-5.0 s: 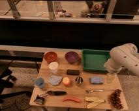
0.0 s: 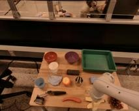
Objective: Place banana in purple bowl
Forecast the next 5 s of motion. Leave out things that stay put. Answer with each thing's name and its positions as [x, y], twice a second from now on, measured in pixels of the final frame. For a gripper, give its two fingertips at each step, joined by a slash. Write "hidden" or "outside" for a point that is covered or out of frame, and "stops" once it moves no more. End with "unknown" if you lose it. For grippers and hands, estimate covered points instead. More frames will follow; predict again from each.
peeled yellow banana: [94, 102] [94, 102] [94, 102] [94, 102] [94, 102] [94, 102] [94, 102] [94, 102] [94, 102] [94, 102] [95, 106]
robot's right gripper: [94, 108]/[87, 91] [94, 108]/[87, 91] [98, 108]/[91, 91] outside/[93, 93] [100, 110]/[93, 93] [100, 109]/[93, 92] [101, 110]/[95, 93] [101, 110]/[95, 93] outside/[95, 95] outside/[96, 96] [99, 106]/[96, 100]

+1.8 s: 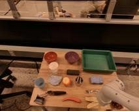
peeled yellow banana: [94, 102] [94, 102] [94, 102] [94, 102] [94, 102] [94, 102] [95, 105] [94, 107] [92, 104] [91, 100] [89, 96]
robot's right gripper: outside/[93, 93] [100, 110]/[93, 92] [101, 110]/[94, 92] [101, 110]/[95, 93] outside/[95, 94] outside/[96, 95] [100, 108]/[96, 99] [97, 103]/[97, 102] [95, 101]/[95, 100] [94, 98]/[94, 97] [94, 94]/[94, 93]

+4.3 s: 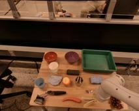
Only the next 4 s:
peeled yellow banana: [91, 101] [90, 97] [88, 94] [86, 90] [85, 86] [83, 82] [81, 78] [80, 74] [78, 71]
robot's right gripper: [94, 99]/[94, 98] [94, 96]/[94, 95] [94, 92]/[93, 91] [92, 89]/[92, 87] [90, 85]/[90, 84] [90, 81]/[89, 80] [87, 78]/[87, 77] [83, 73]/[83, 72] [82, 69]/[81, 68]

